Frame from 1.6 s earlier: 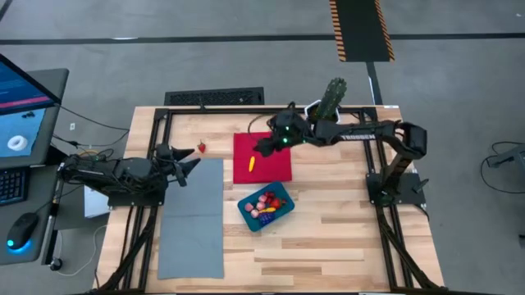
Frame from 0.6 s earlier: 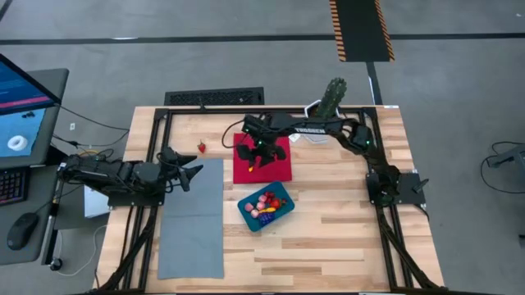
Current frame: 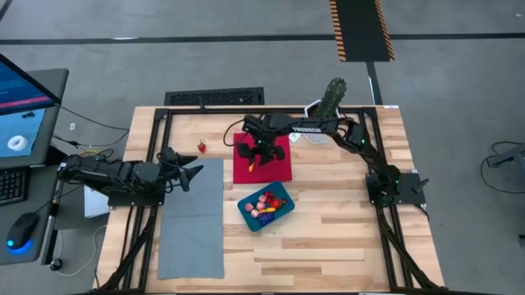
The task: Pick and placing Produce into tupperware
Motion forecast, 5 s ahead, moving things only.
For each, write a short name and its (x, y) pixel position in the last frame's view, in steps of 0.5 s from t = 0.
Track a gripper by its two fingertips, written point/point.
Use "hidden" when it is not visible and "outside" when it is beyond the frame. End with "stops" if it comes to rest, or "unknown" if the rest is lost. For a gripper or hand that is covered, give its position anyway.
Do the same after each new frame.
robot's left gripper: (198, 157)/(203, 166) (199, 159)/(204, 168) (199, 159)/(204, 168) (199, 161)/(204, 170) (200, 162)/(204, 171) (200, 163)/(204, 172) stops
robot's right gripper: (250, 167)/(260, 167) (248, 164)/(258, 165) (246, 168)/(255, 170) (244, 174)/(253, 177) (245, 172)/(251, 174) (247, 166)/(256, 168) (250, 165)/(258, 165) (255, 168)/(259, 168) (260, 169)/(260, 169) (251, 170)/(251, 170) (247, 178)/(247, 177)

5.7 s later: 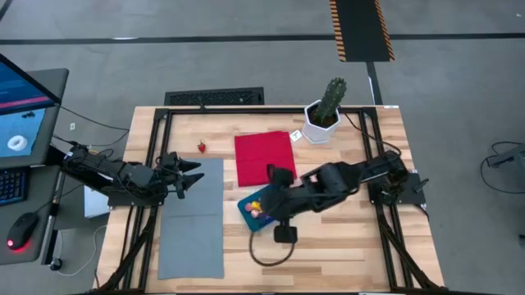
yellow toy banana: (257, 206) (283, 197) (273, 201) (289, 192) (291, 189) (278, 196) (267, 204) (268, 205) (273, 210) (276, 213) (277, 213)
teal tupperware with toy fruit: (266, 206) (266, 206) (266, 206) (266, 206) (266, 206) (268, 204) (269, 203) (272, 202) (276, 208) (278, 211) (278, 212)
robot's right gripper: (266, 211)/(266, 210) (293, 190)/(293, 190) (270, 206)/(270, 206) (292, 199)/(292, 199) (295, 193)/(295, 193) (280, 200)/(280, 199) (273, 207)/(271, 199) (281, 206)/(279, 197) (286, 218)/(286, 209) (286, 225)/(285, 215) (277, 205)/(276, 195)

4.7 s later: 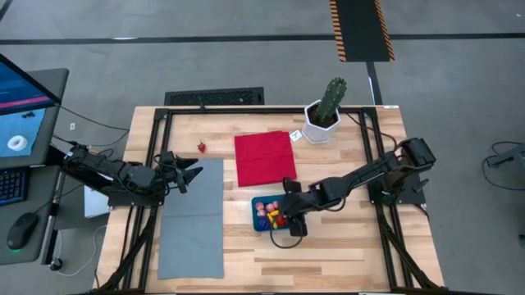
red toy strawberry: (202, 147) (202, 147) (202, 147) (202, 147) hidden (202, 147) (202, 147) (202, 147) (202, 147) (222, 142) (222, 157)
robot's left gripper: (199, 160)/(203, 168) (196, 155)/(201, 162) (197, 148)/(204, 154) (203, 142)/(210, 148) (198, 142)/(208, 143) (198, 140)/(209, 143) (197, 140)/(208, 143) (200, 142)/(207, 144) (201, 143)/(201, 143) (225, 135)/(225, 135) (221, 153)/(221, 153)
robot's right gripper: (282, 219)/(281, 210) (276, 189)/(277, 179) (283, 172)/(285, 162) (309, 185)/(309, 175) (312, 195)/(311, 184) (316, 208)/(313, 197) (317, 211)/(314, 200) (318, 212)/(315, 201) (318, 212)/(315, 201) (316, 208)/(314, 198) (325, 212)/(321, 201)

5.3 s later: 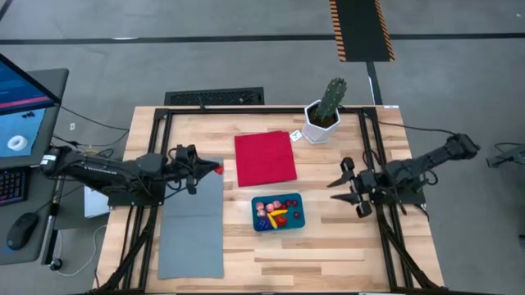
red toy strawberry: (219, 169) (222, 184) (219, 189) (214, 186) (217, 187) (222, 189) (231, 194) (255, 209) (262, 211) stops
robot's left gripper: (219, 163)/(219, 163) (220, 180)/(220, 180) (221, 186)/(221, 186) (212, 183)/(212, 183) (212, 183)/(212, 183) (213, 184)/(213, 184) (231, 190)/(231, 190) (256, 207)/(256, 207) (270, 207)/(270, 207) (267, 209)/(267, 209) (262, 210)/(262, 210)
robot's right gripper: (331, 199)/(327, 188) (328, 186)/(326, 176) (327, 176)/(326, 167) (327, 169)/(327, 160) (328, 185)/(325, 175) stops

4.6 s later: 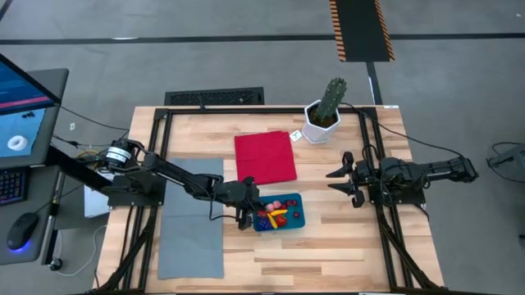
robot's left gripper: (265, 209)/(265, 209) (262, 209)/(262, 209) (264, 202)/(265, 206) (268, 197)/(269, 205) (260, 188)/(259, 198) (230, 182)/(229, 191) (214, 175)/(213, 184) (207, 177)/(205, 186) (203, 168)/(203, 176) (202, 162)/(204, 171) (205, 160)/(207, 168)
robot's right gripper: (328, 185)/(326, 176) (328, 185)/(326, 176) (328, 185)/(326, 176) (328, 185)/(326, 176) (328, 185)/(326, 176) (328, 185)/(326, 176) (328, 185)/(326, 176) (328, 185)/(326, 176) (328, 185)/(326, 176) (328, 185)/(326, 176) (326, 172)/(326, 163)

